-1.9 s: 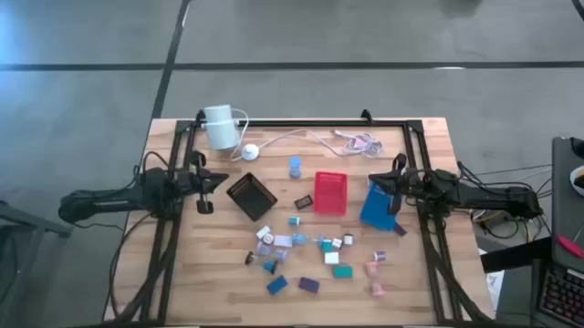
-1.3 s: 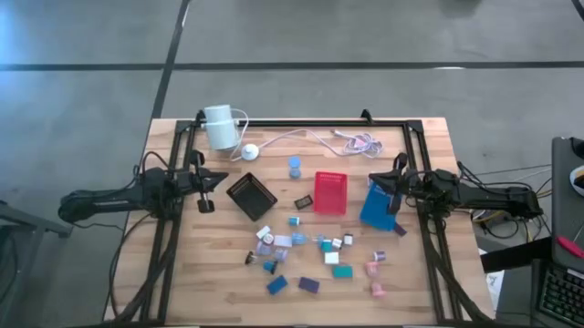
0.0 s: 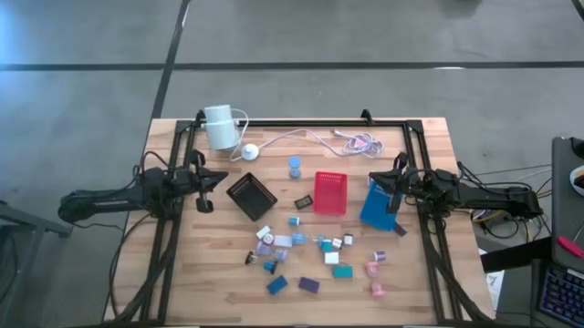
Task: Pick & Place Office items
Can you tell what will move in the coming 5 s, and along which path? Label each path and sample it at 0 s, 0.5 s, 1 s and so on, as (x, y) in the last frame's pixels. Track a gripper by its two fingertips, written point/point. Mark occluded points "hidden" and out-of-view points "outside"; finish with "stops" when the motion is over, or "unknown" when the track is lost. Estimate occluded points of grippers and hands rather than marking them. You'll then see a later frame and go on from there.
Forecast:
robot's right gripper: (369, 174)/(369, 174) (366, 176)/(366, 176) (356, 168)/(357, 165) (320, 160)/(323, 152) (300, 154)/(300, 143) (292, 168)/(291, 151) (293, 172)/(292, 153) (294, 173)/(293, 155) (293, 171)/(292, 156) (293, 168)/(293, 159) (293, 162)/(292, 152)

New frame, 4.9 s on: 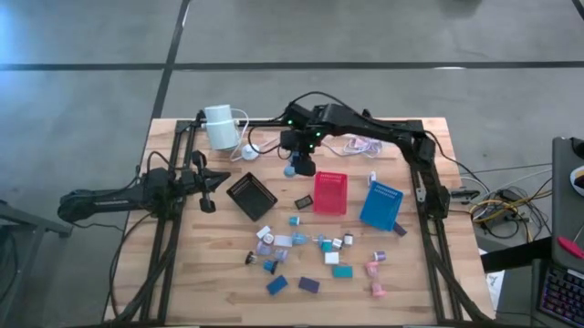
light blue hourglass: (291, 165) (321, 159) (351, 154) (375, 155) (385, 164) (387, 167) (384, 170) (381, 176) (378, 182) (375, 188) (374, 193)
robot's right gripper: (292, 165)/(291, 155) (312, 143)/(312, 131) (365, 147)/(364, 134) (387, 161)/(386, 149) (397, 170)/(395, 158) (392, 174)/(391, 162) (393, 169)/(394, 159) (391, 176)/(395, 167) (385, 187)/(390, 178) (375, 194)/(380, 184) (372, 197)/(378, 188)

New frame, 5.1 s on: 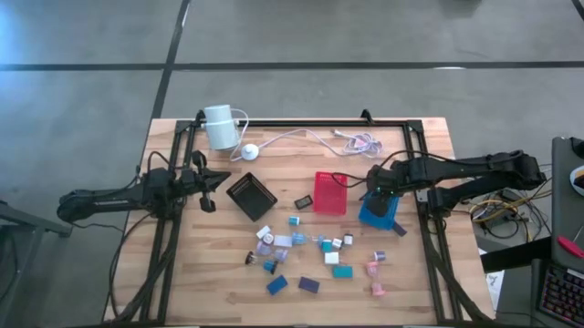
robot's right gripper: (373, 196)/(379, 188) (372, 195)/(378, 187) (372, 197)/(381, 185) (373, 195)/(382, 180) (358, 186)/(361, 172) (366, 189)/(366, 188) (368, 195)/(368, 195) (369, 196)/(369, 196) (369, 194)/(369, 194) (372, 170)/(372, 170) (386, 162)/(386, 162)

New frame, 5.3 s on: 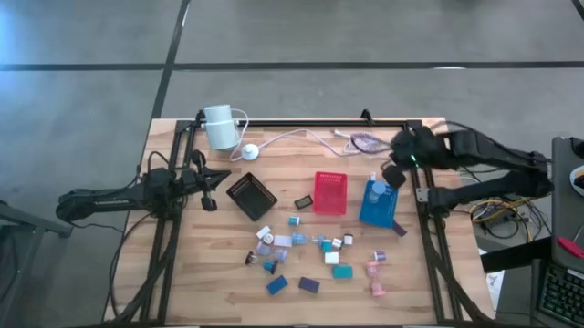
robot's right gripper: (389, 155)/(389, 155) (369, 154)/(371, 151) (364, 164)/(373, 154) (362, 169)/(372, 160) (365, 178)/(375, 169) (366, 178)/(375, 171) (368, 176)/(377, 170) (369, 178)/(378, 172) (368, 179)/(377, 173) (371, 177)/(373, 175) (368, 172)/(369, 171)

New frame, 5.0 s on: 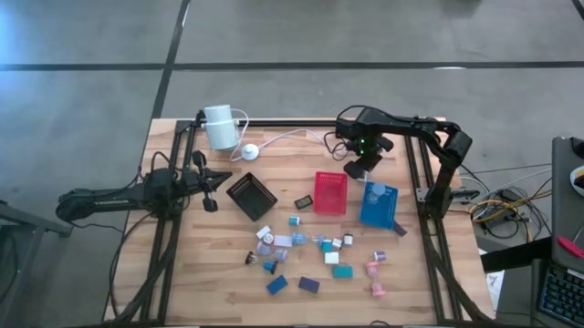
white rectangular stamp: (364, 176) (364, 176) (364, 176) (364, 176) (364, 176) (364, 176) (361, 173) (354, 163) (346, 153) (355, 159) (364, 166)
robot's right gripper: (368, 172)/(369, 171) (363, 169)/(364, 166) (356, 177)/(360, 164) (359, 179)/(363, 163) (360, 182)/(364, 166) (360, 183)/(363, 168) (359, 180)/(363, 167) (354, 168)/(358, 155) (337, 157)/(341, 143) (358, 162)/(360, 146) (364, 177)/(365, 161)

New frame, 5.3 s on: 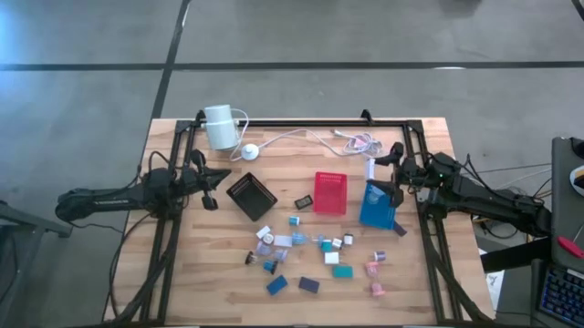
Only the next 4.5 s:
white rectangular stamp: (370, 169) (358, 173) (347, 177) (336, 181) (337, 183) (339, 186) (338, 187) (338, 187) (336, 186) (312, 185)
robot's left gripper: (230, 170)/(231, 171) (239, 165)/(239, 166) (277, 164)/(278, 165) (311, 174)/(310, 177) (328, 184)/(324, 191) (342, 180)/(337, 187) (342, 179)/(339, 185) (342, 181)/(339, 186) (340, 180)/(338, 185) (313, 174)/(313, 184)
robot's right gripper: (366, 179)/(367, 163) (366, 180)/(366, 162) (342, 182)/(341, 165) (334, 191)/(331, 174) (336, 193)/(331, 176) (338, 196)/(332, 179) (337, 196)/(332, 179) (337, 196)/(331, 178) (340, 195)/(334, 172) (344, 188)/(342, 169)

